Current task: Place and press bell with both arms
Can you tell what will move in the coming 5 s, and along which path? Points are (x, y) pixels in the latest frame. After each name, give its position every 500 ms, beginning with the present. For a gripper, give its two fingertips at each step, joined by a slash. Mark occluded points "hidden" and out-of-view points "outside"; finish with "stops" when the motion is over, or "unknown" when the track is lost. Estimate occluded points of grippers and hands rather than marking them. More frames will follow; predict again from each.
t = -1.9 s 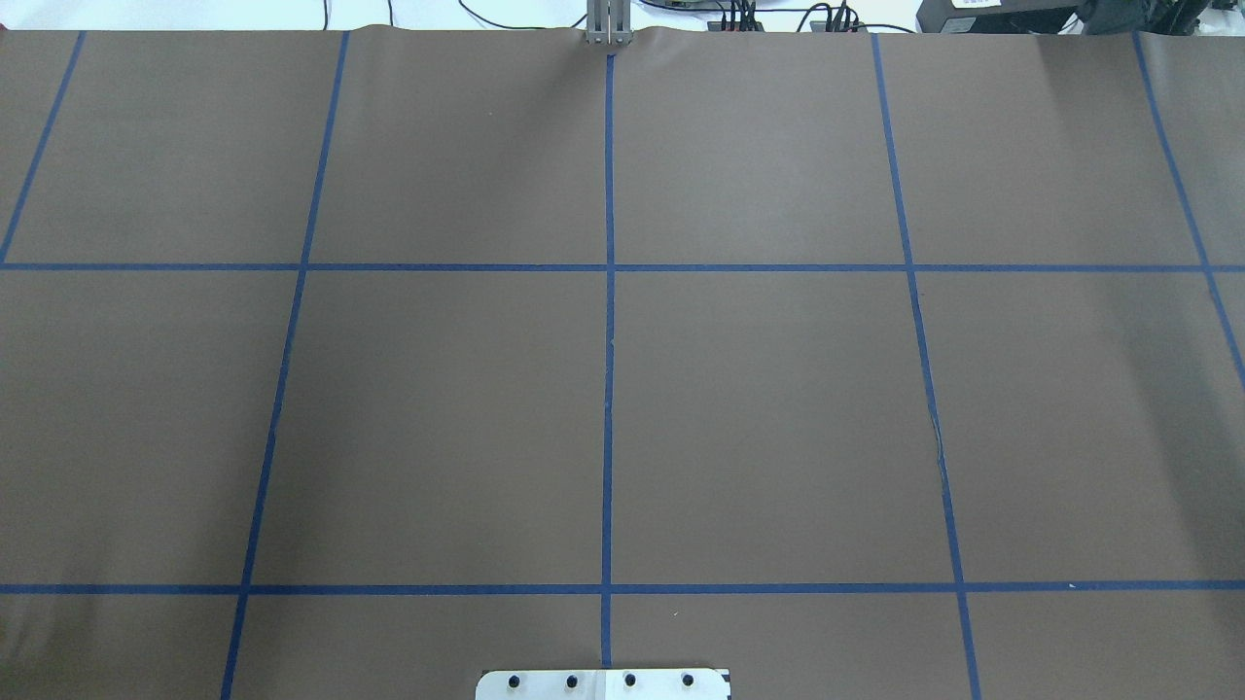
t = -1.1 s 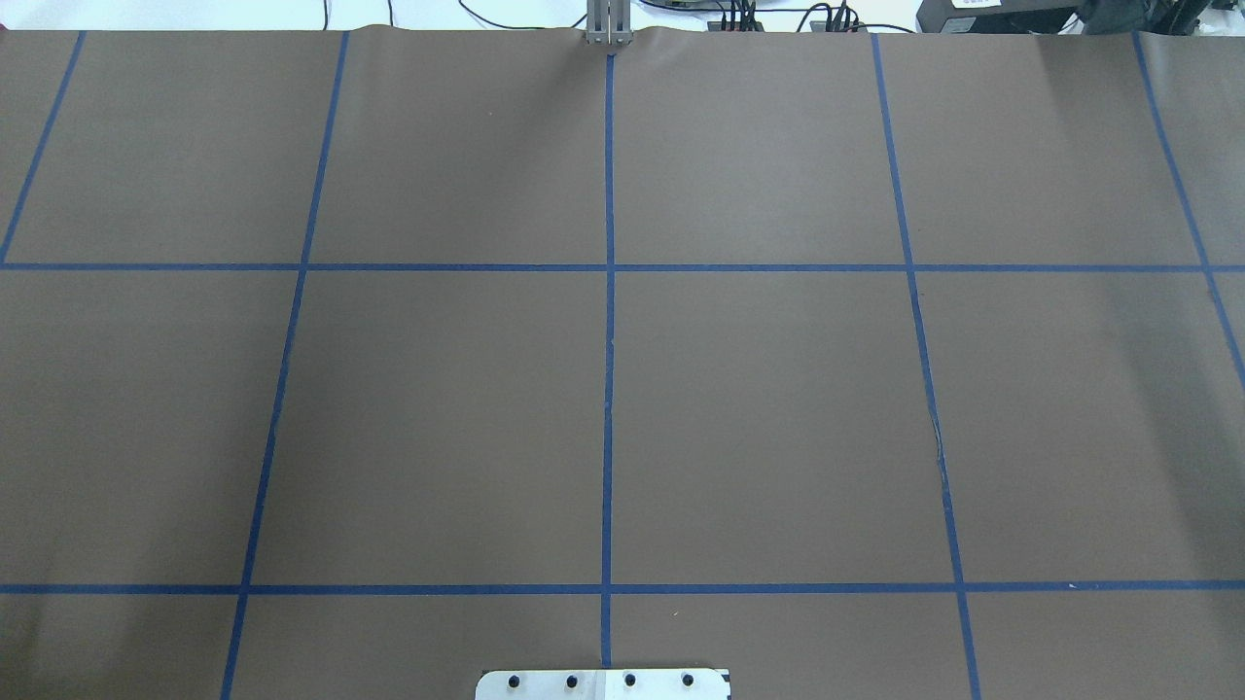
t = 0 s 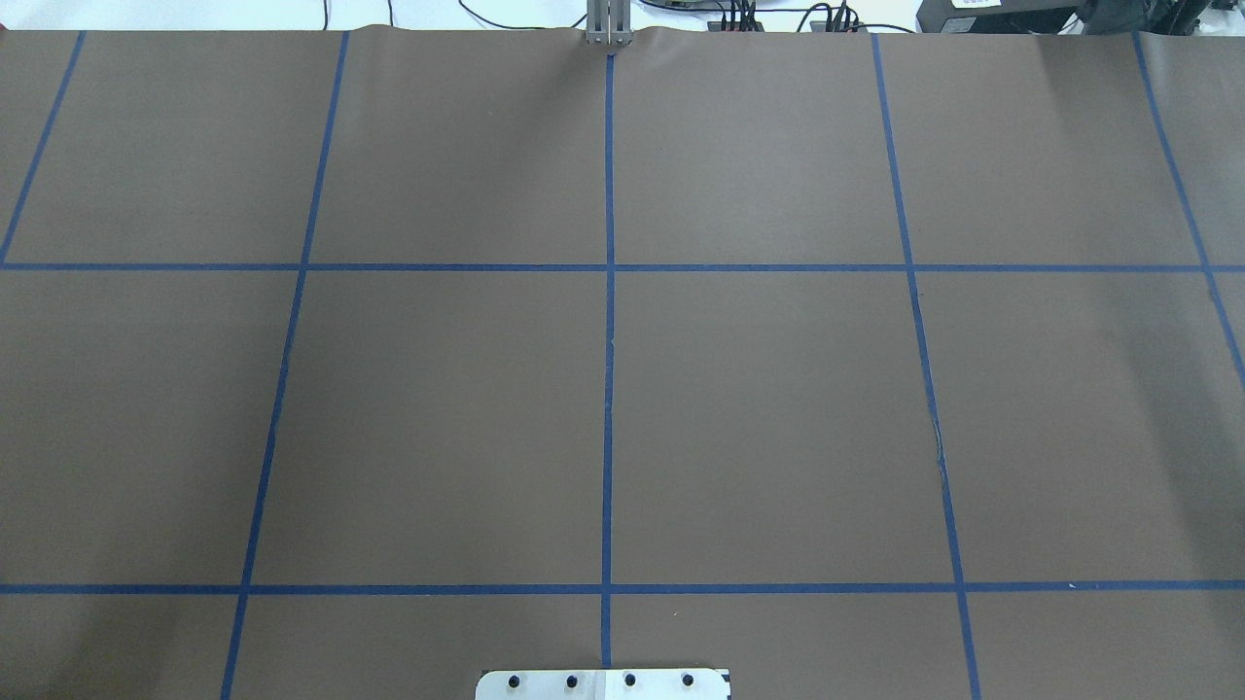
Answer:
robot's left gripper: outside outside outside outside outside outside outside outside outside outside outside/(242, 680)

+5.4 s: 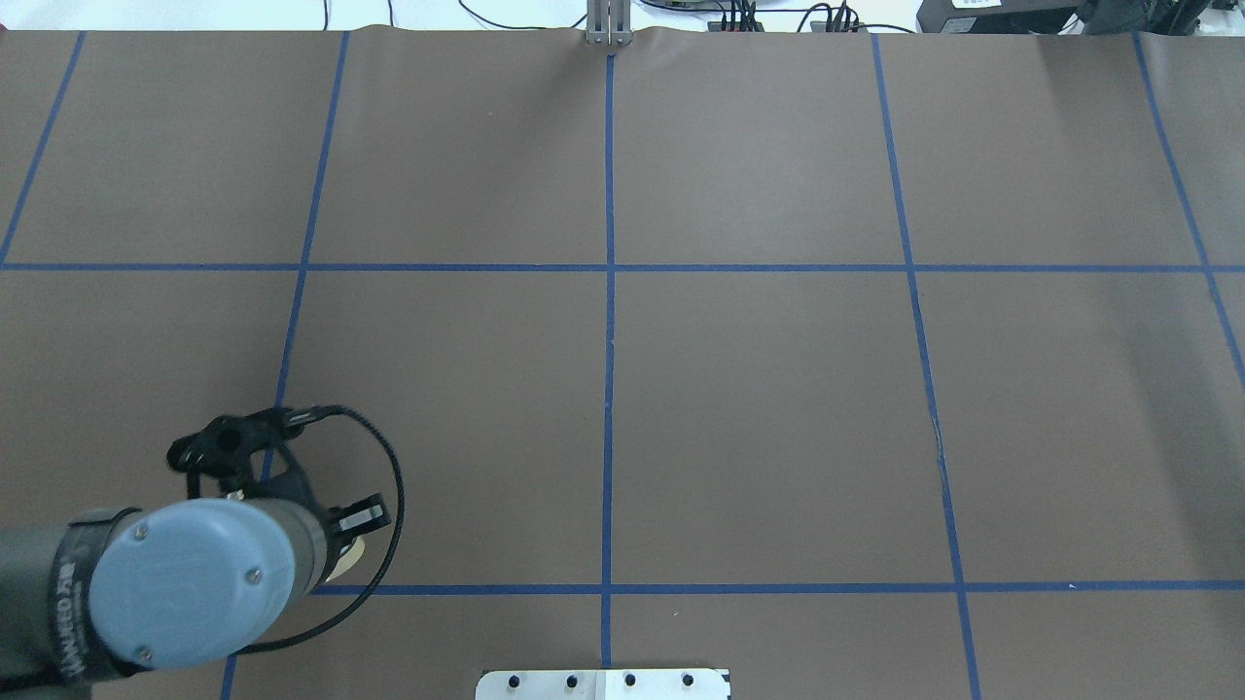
light blue call bell: (327, 544) (408, 402) (486, 331) (555, 285) (592, 273) hidden hidden hidden hidden (615, 270) (615, 270)
robot's left gripper: (278, 563)/(343, 535) (365, 389)/(431, 392) (470, 298)/(525, 312) (539, 270)/(586, 282) (573, 250)/(619, 259) (581, 244)/(626, 252) (587, 245)/(632, 252) (594, 245)/(639, 254) (586, 240)/(651, 251) (570, 188)/(637, 199) (479, 140)/(545, 156)

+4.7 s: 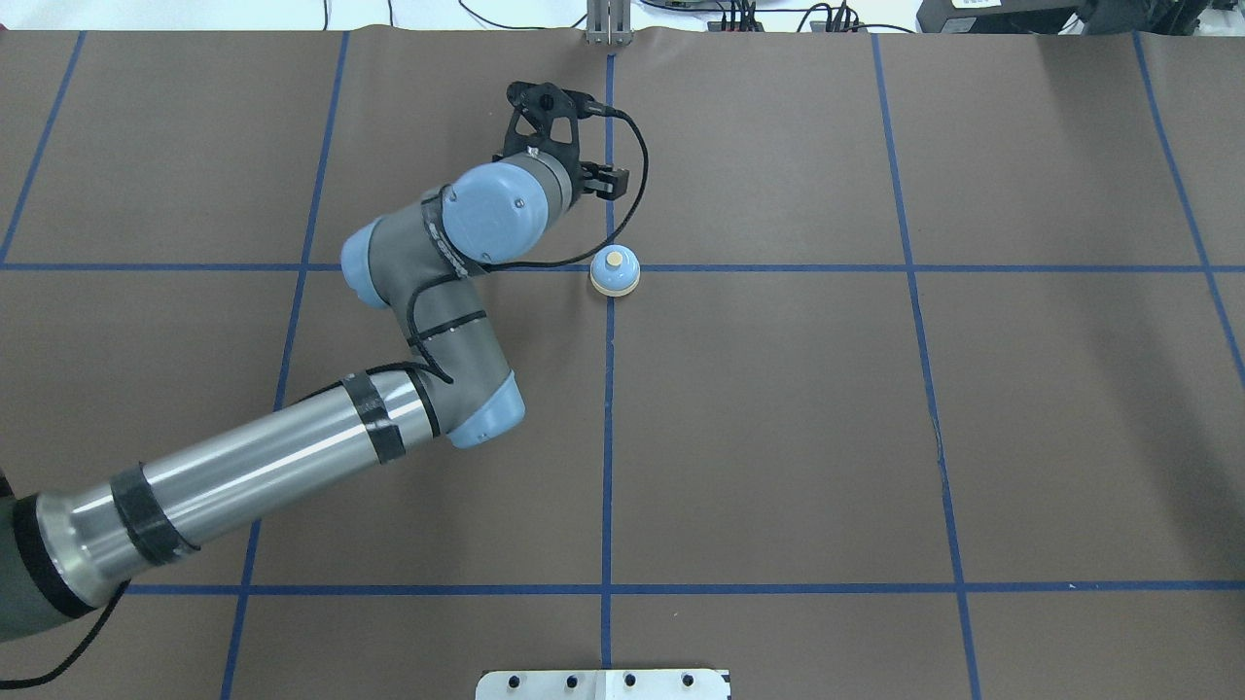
robot's left gripper: (538, 160)/(605, 173) (431, 140)/(496, 155) (310, 149)/(376, 166) (153, 131)/(227, 163) (55, 135)/(130, 171) outside/(71, 196) outside/(29, 245) outside/(16, 261) stops
robot's right gripper: outside (1194, 205)/outside (956, 193)/(1031, 184) (790, 215)/(830, 216) (702, 232)/(702, 232) (650, 252)/(650, 252) (629, 251)/(629, 251) (616, 246)/(616, 246) (615, 248)/(615, 248) (617, 254)/(617, 254) (618, 261)/(618, 261)

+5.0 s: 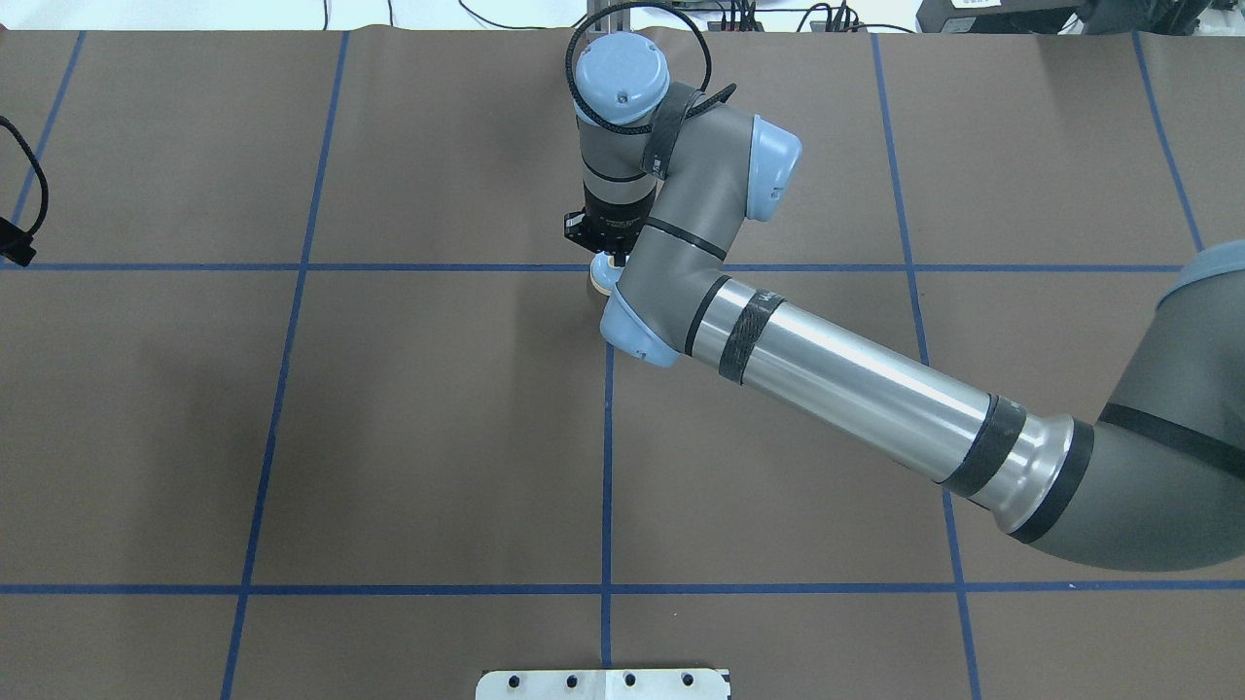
robot's left gripper: outside/(15, 262) outside/(15, 261) outside outside outside outside outside outside outside outside outside
robot's right gripper: (618, 261)/(618, 261) (607, 245)/(607, 245) (614, 196)/(645, 197) (777, 175)/(851, 169) (970, 203)/(1043, 189) (1158, 230)/(1229, 217) outside outside outside stops

